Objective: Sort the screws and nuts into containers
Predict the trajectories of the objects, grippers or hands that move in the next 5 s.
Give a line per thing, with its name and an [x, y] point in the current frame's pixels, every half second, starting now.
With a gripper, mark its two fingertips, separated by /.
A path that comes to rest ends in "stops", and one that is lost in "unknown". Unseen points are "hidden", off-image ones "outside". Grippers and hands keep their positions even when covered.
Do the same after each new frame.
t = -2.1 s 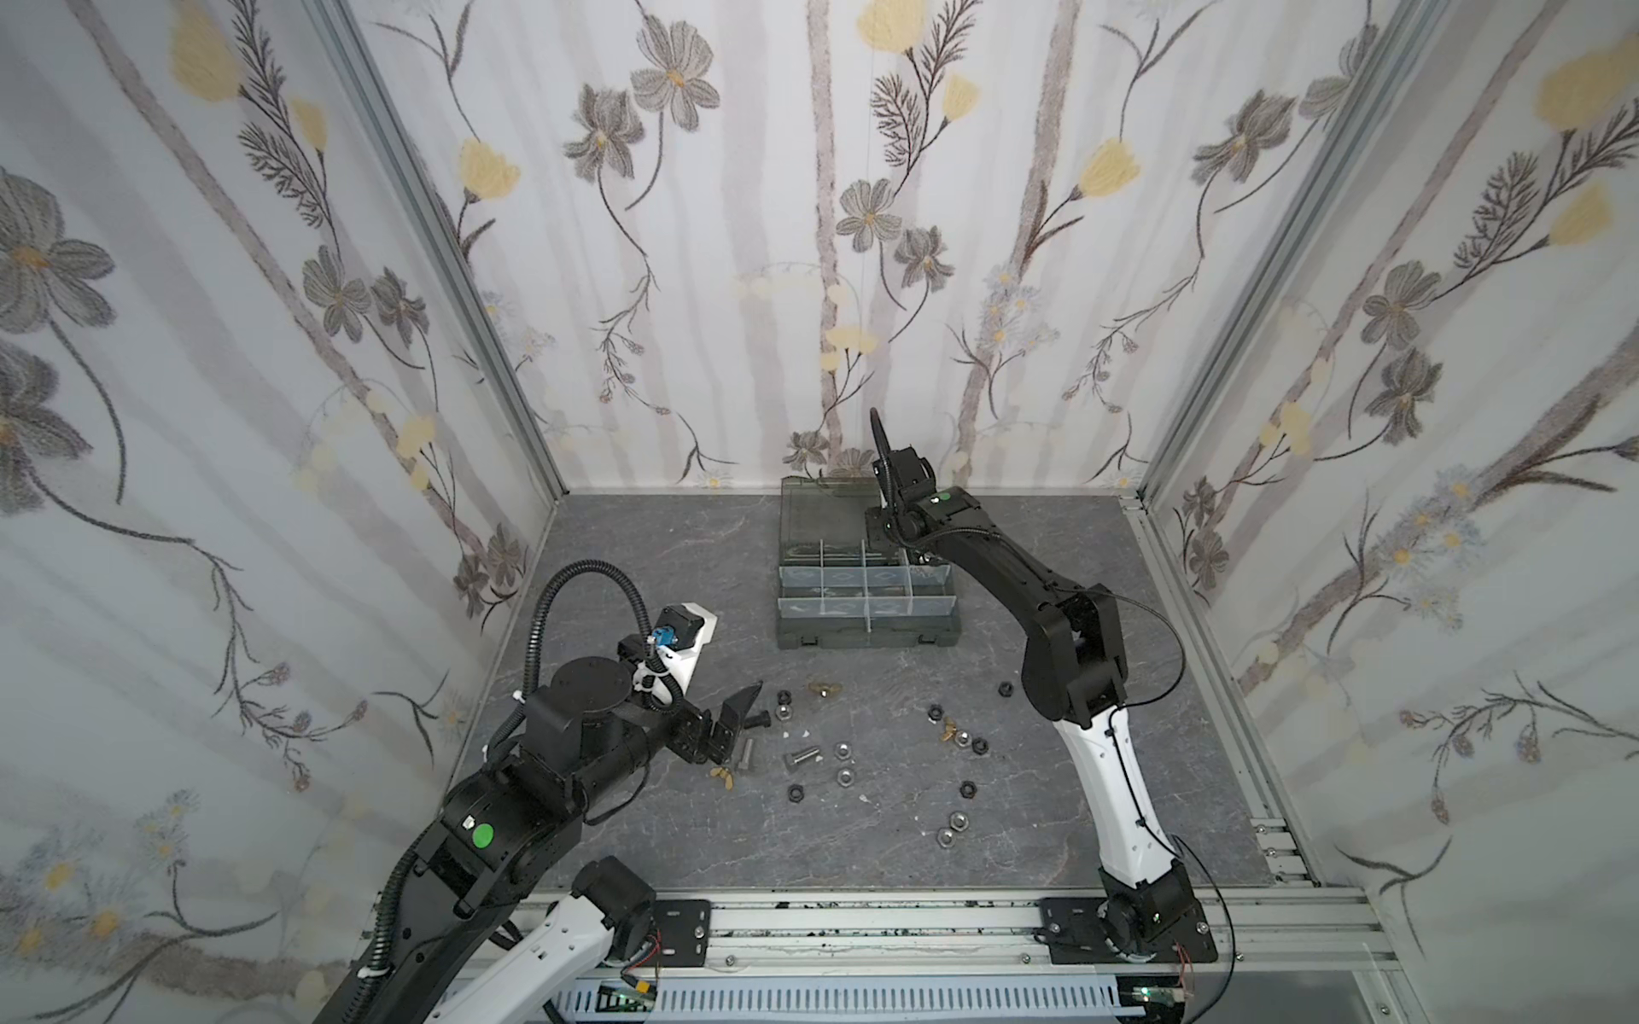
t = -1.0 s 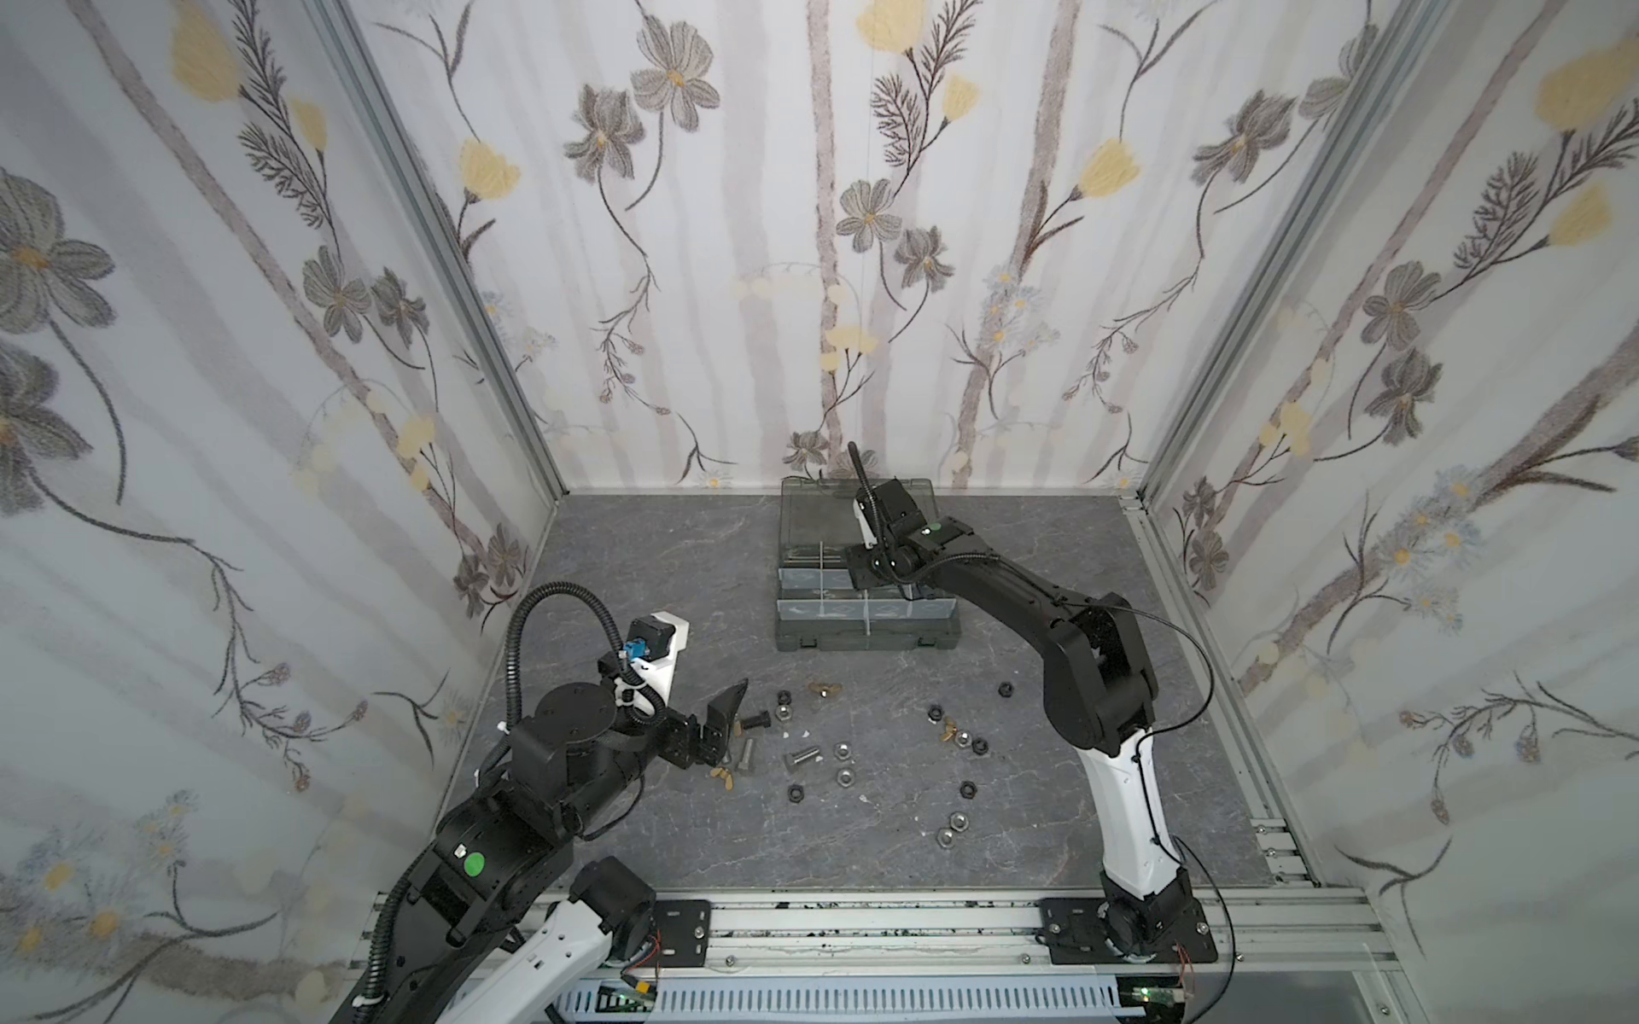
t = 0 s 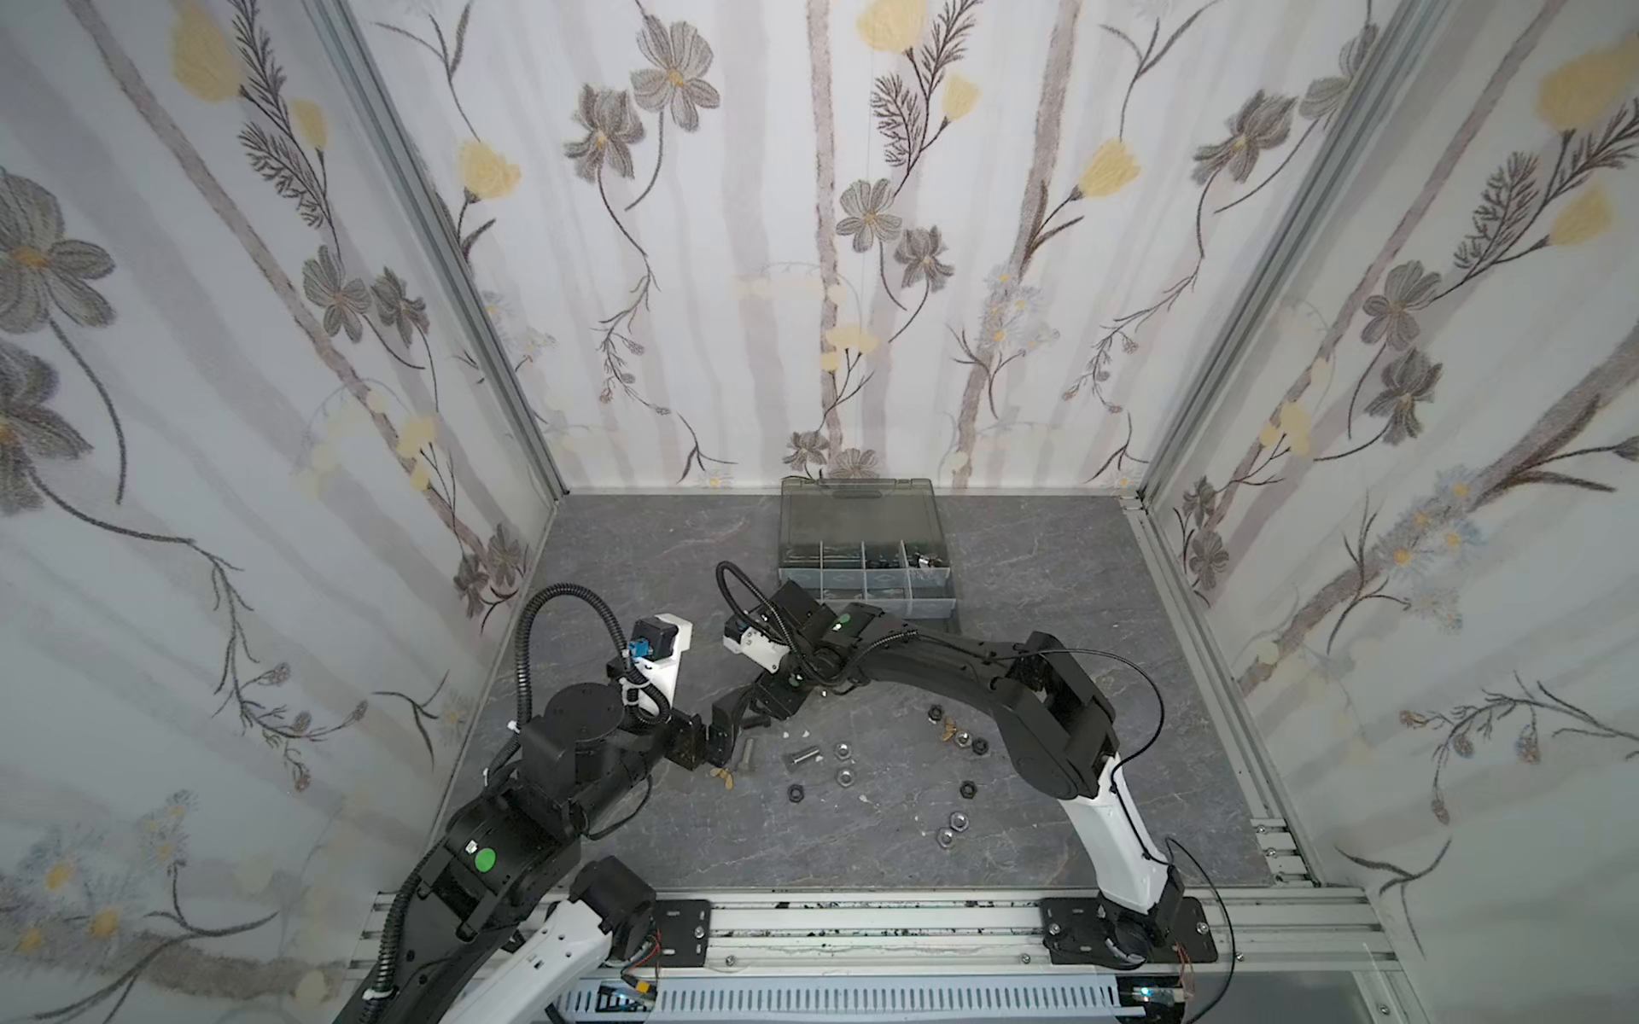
black bolt: [755, 719] hidden hidden hidden hidden hidden hidden hidden hidden hidden [884, 558]
robot's right gripper: [751, 708]/[769, 684] [749, 733]/[758, 712] [757, 718]/[760, 712] [791, 659]/[796, 652] [861, 570]/[868, 566] [881, 535]/[888, 532] [882, 554]/[890, 551] [882, 555]/[894, 550] [882, 553]/[898, 547] [841, 650]/[859, 639] [809, 761]/[819, 737]

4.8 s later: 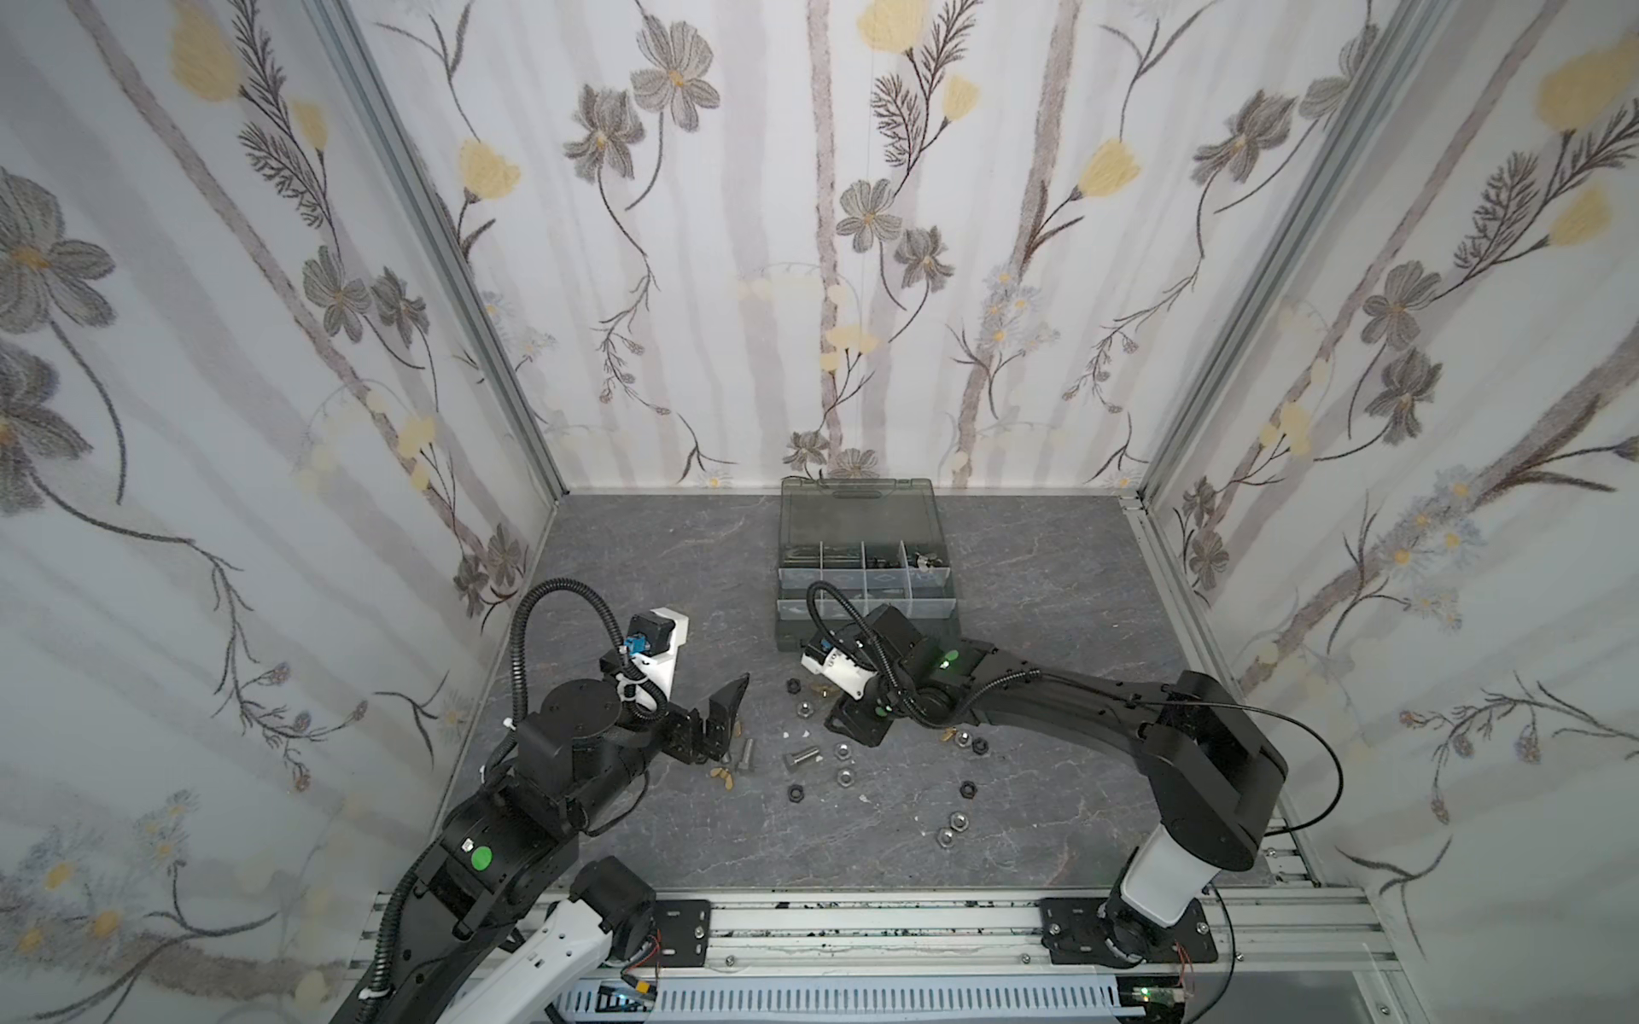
silver bolt: [804, 755] hidden hidden hidden hidden [773, 737] [773, 737] hidden hidden hidden hidden
robot's right gripper: [826, 727]/[839, 708] [793, 782]/[800, 757] [784, 771]/[789, 747] [772, 762]/[777, 737] [795, 751]/[798, 739] [790, 716]/[801, 697] [762, 718]/[782, 711] [768, 730]/[788, 725] [772, 736]/[773, 736] [795, 686]/[798, 685] [857, 540]/[860, 540]

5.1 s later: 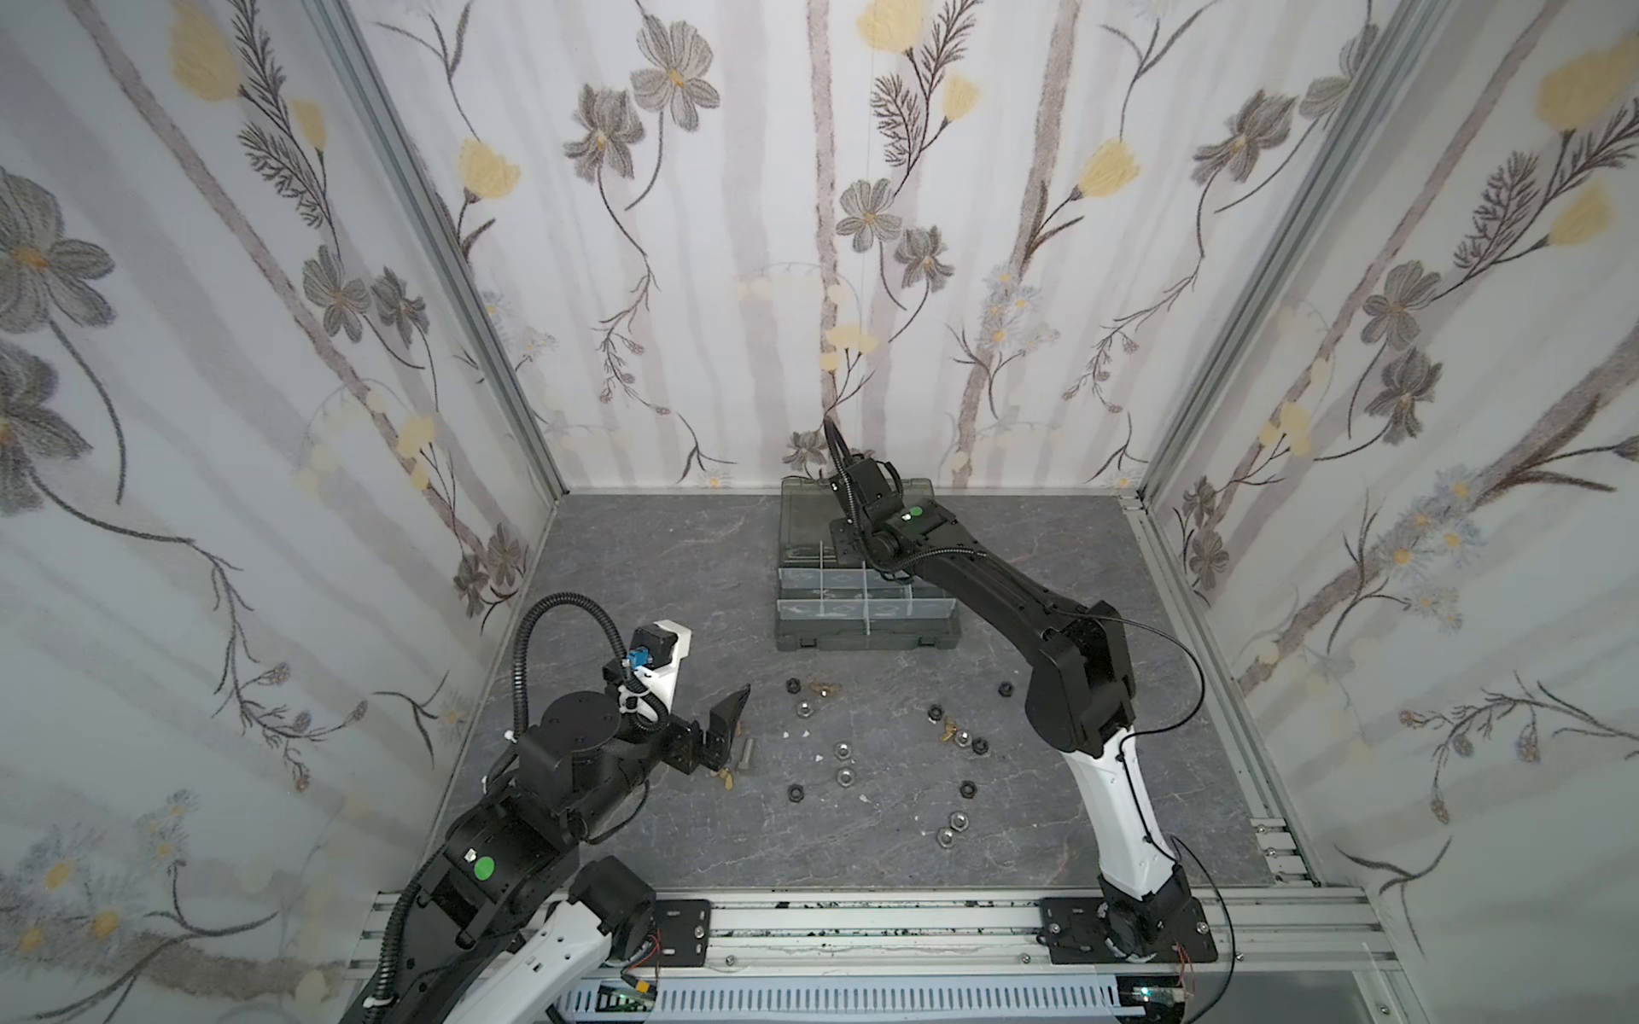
robot's right gripper: [856, 531]/[858, 530] [837, 536]/[839, 535] [831, 541]/[834, 541] [834, 545]/[843, 543] [813, 539]/[827, 535] [755, 673]/[771, 667] [746, 733]/[764, 729] [739, 750]/[759, 745] [736, 764]/[749, 760] [734, 763]/[740, 761] [750, 758]/[762, 752]

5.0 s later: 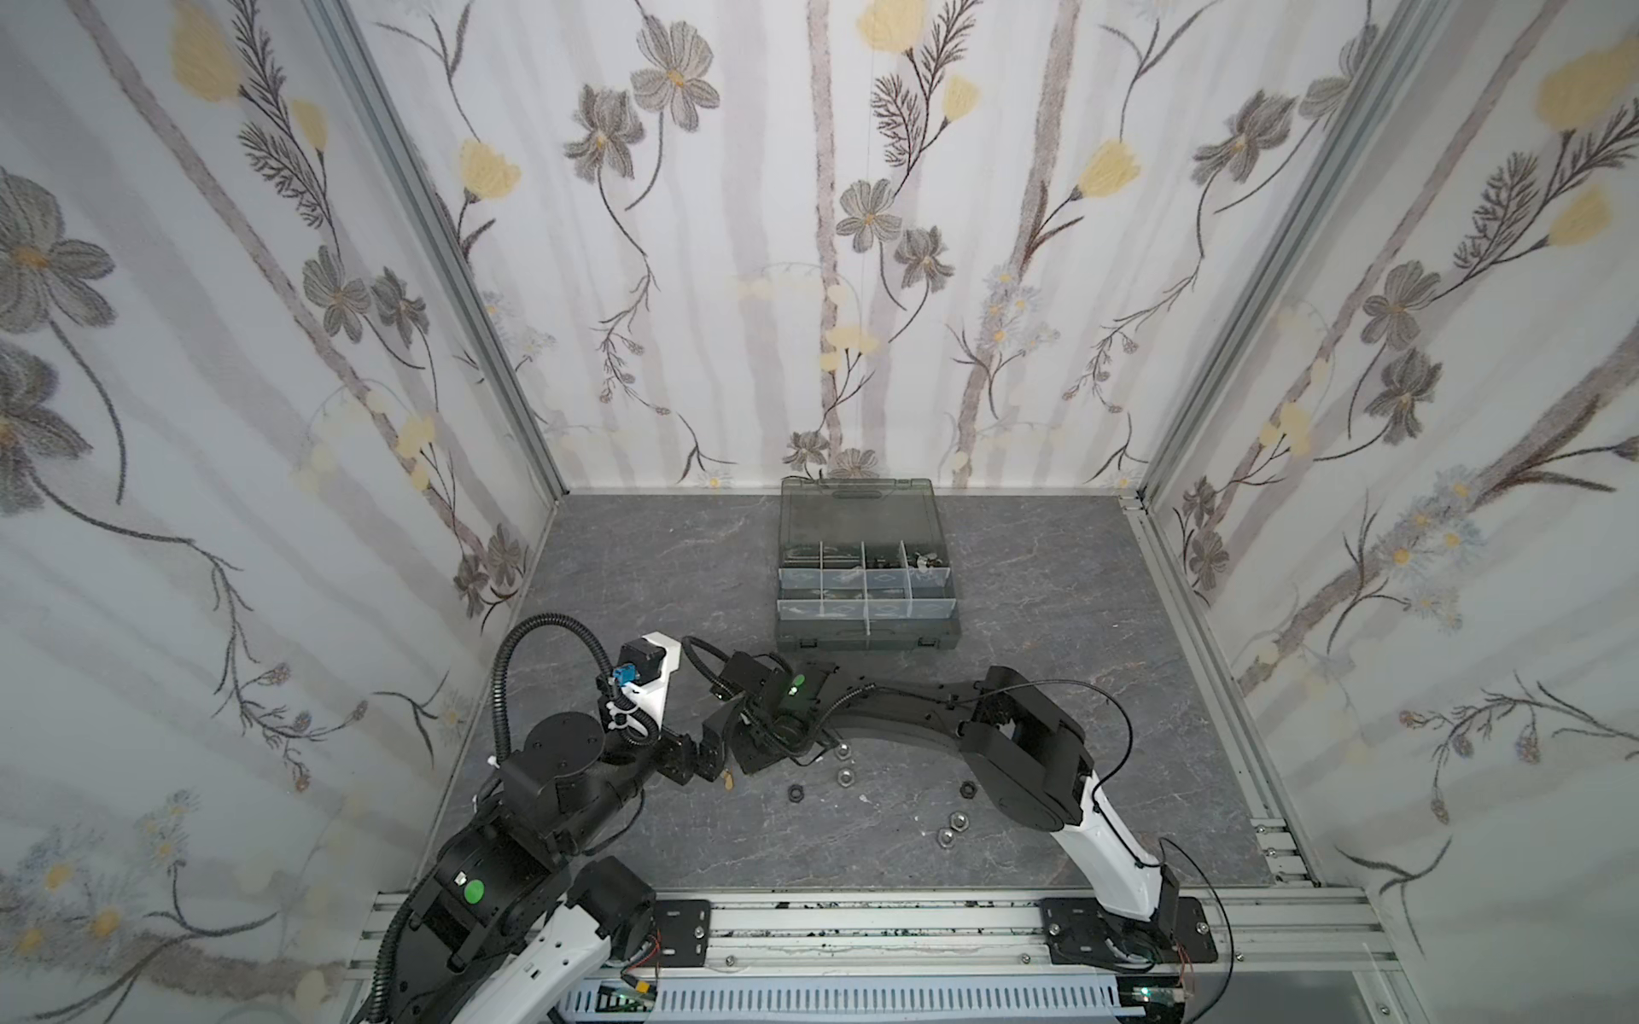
robot's right gripper: [750, 758]/[762, 752] [792, 740]/[806, 733] [806, 734]/[810, 732] [831, 694]/[836, 692] [850, 550]/[855, 548] [843, 535]/[847, 534] [840, 540]/[844, 540] [836, 545]/[847, 542] [811, 558]/[830, 553] [733, 694]/[758, 688] [695, 756]/[724, 749]

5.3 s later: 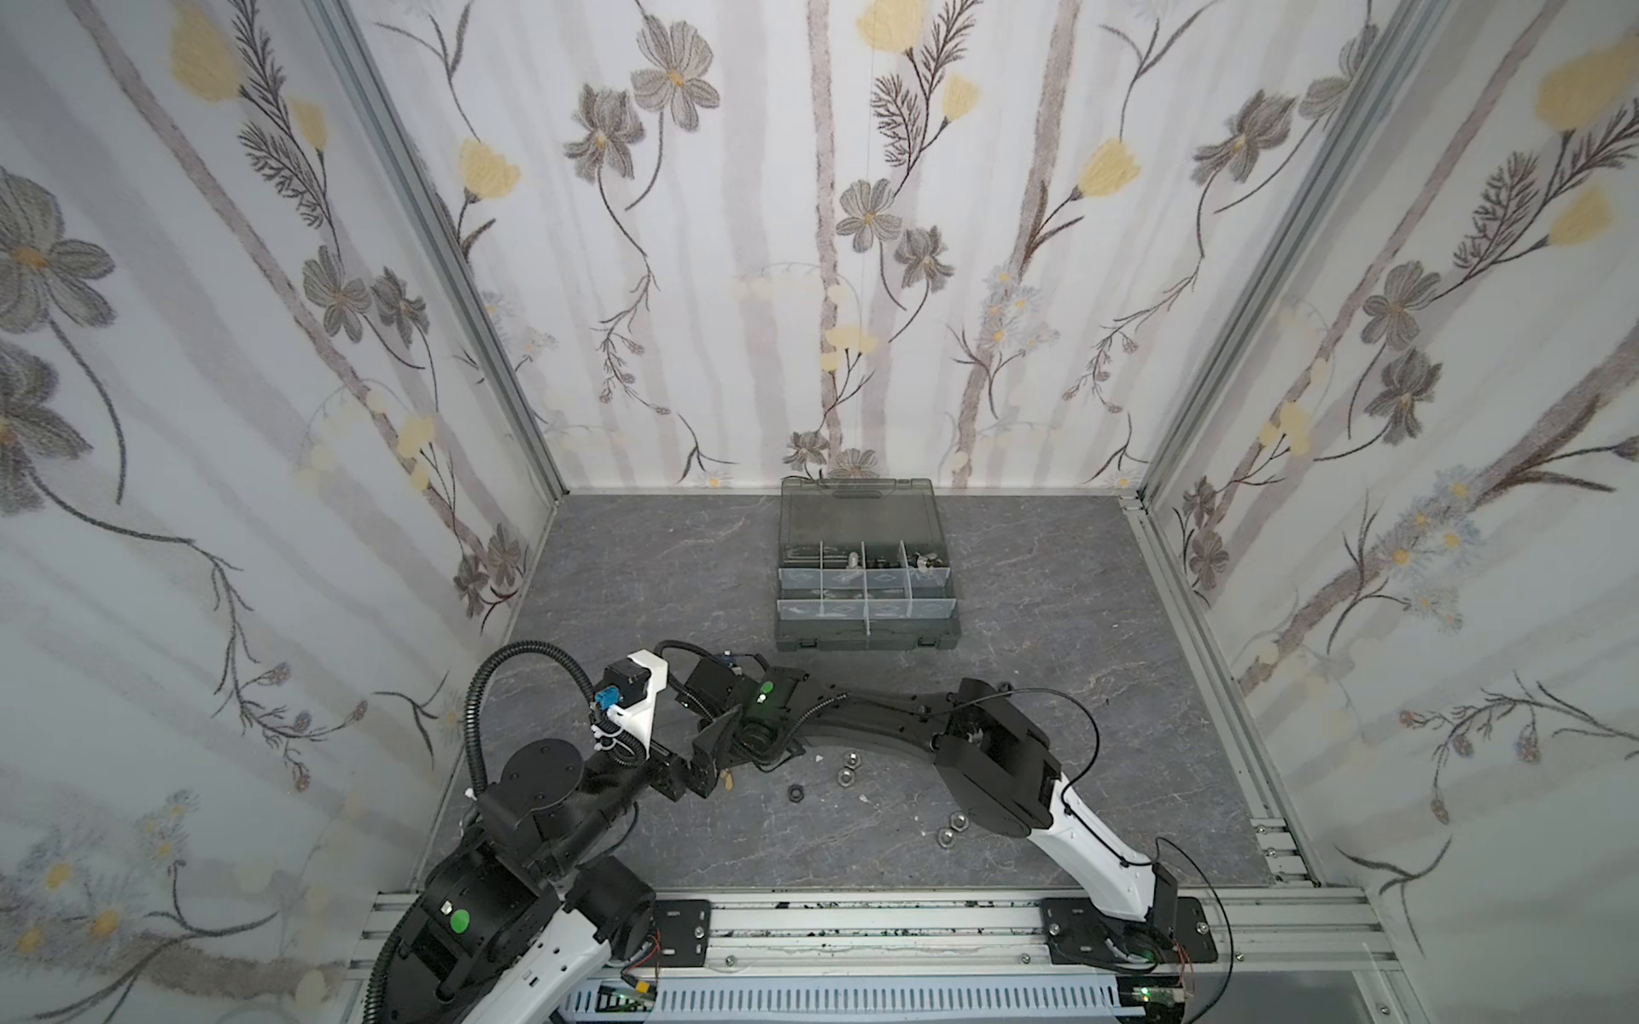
robot's left gripper: [672, 668]/[739, 710] [672, 668]/[739, 711] [672, 668]/[739, 710] [670, 666]/[738, 706] [668, 665]/[737, 704] [665, 664]/[735, 701] [666, 663]/[736, 699] [668, 663]/[738, 698] [658, 663]/[730, 697] [654, 660]/[727, 689] [648, 658]/[722, 682]
robot's right gripper: [712, 750]/[733, 745] [715, 736]/[723, 734] [731, 736]/[734, 735] [773, 714]/[777, 712] [837, 597]/[841, 596] [848, 536]/[851, 536] [845, 537]/[847, 537] [839, 544]/[843, 543] [835, 532]/[845, 530] [906, 565]/[926, 561] [985, 651]/[1017, 655]

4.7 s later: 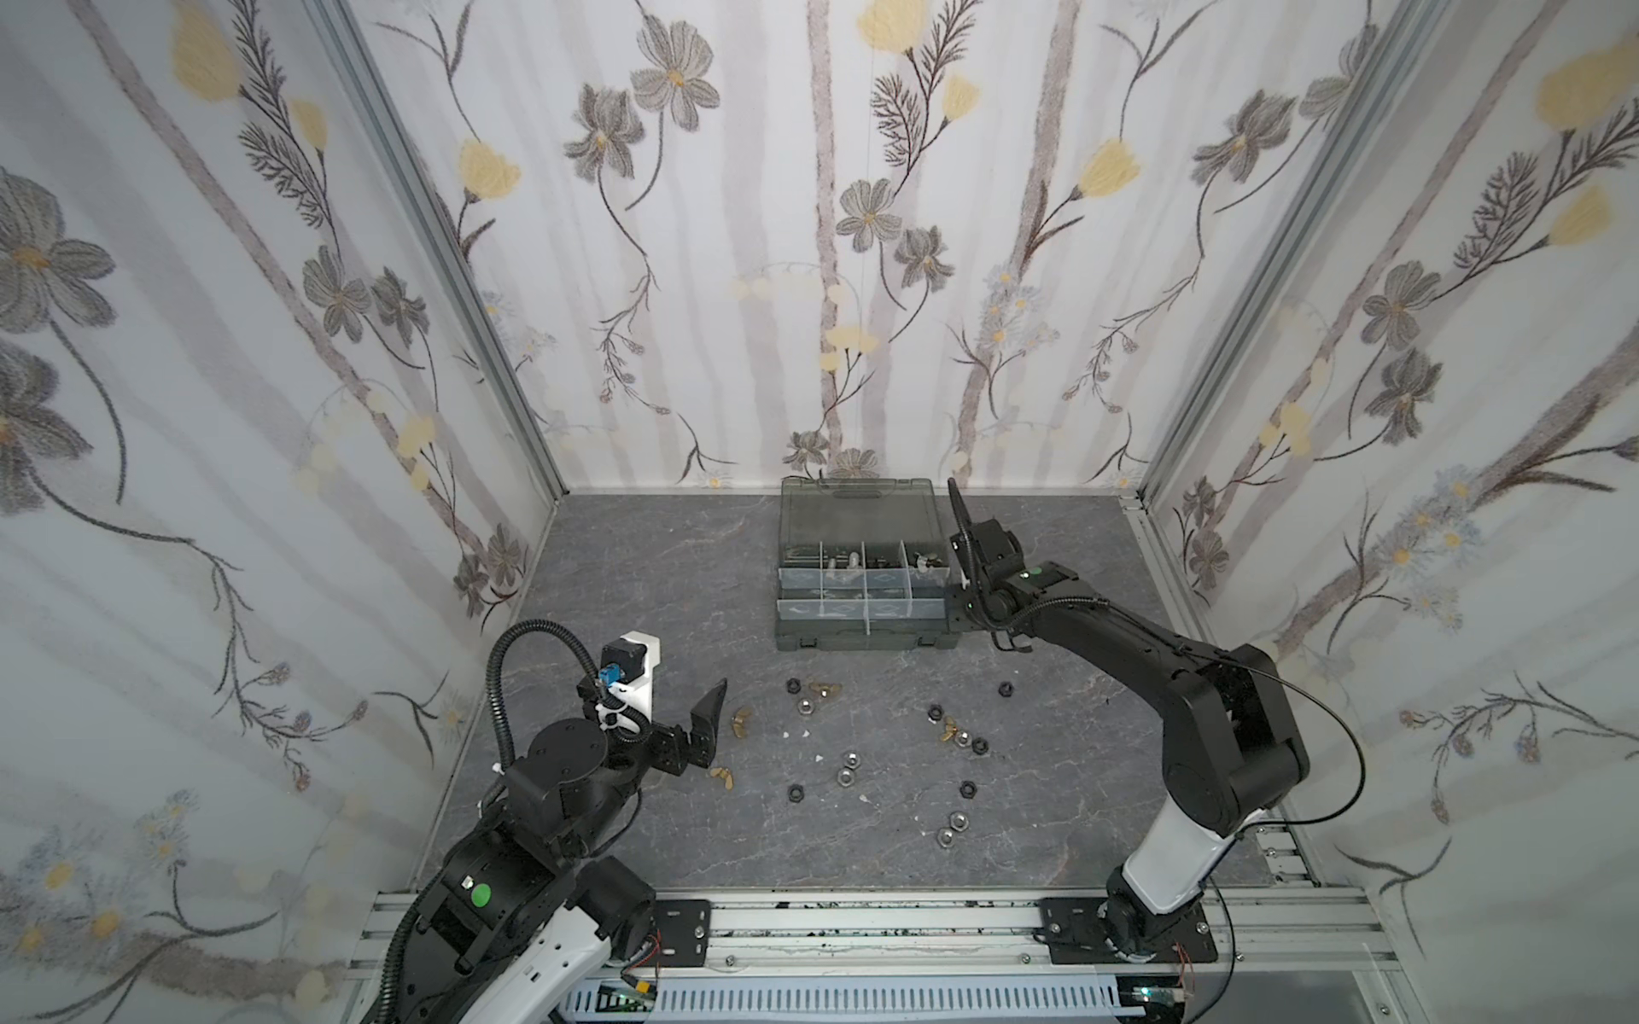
robot's right gripper: [953, 609]/[977, 606] [987, 662]/[1019, 667] [992, 681]/[1021, 687] [994, 689]/[1015, 694] [998, 683]/[1009, 685] [999, 683]/[1008, 685] [998, 686]/[1007, 687] [990, 665]/[999, 667] [969, 595]/[978, 596] [932, 572]/[940, 572] [920, 576]/[928, 576]

